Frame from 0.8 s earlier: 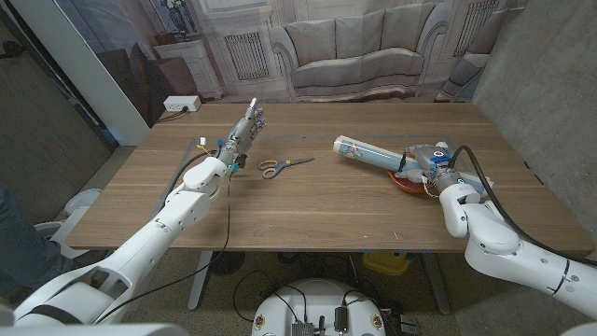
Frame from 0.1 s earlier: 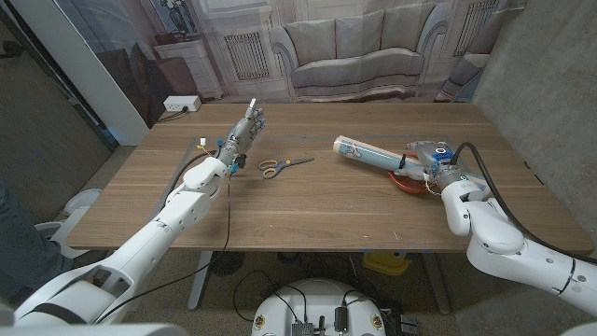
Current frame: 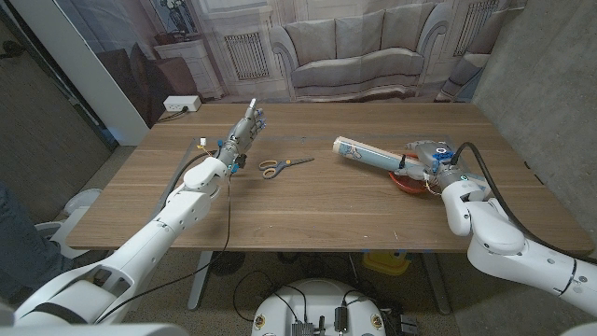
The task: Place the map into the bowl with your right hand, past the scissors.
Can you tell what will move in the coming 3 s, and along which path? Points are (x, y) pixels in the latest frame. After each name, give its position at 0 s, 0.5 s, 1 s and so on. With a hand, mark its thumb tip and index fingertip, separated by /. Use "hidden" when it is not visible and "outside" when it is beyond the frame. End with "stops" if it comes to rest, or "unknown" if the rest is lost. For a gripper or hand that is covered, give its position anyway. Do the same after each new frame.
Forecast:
right robot hand: (395, 172)/(406, 147) (395, 171)/(406, 145) (396, 170)/(406, 143) (397, 170)/(406, 141) (397, 166)/(406, 137) (395, 161)/(406, 133) (392, 156)/(406, 126)

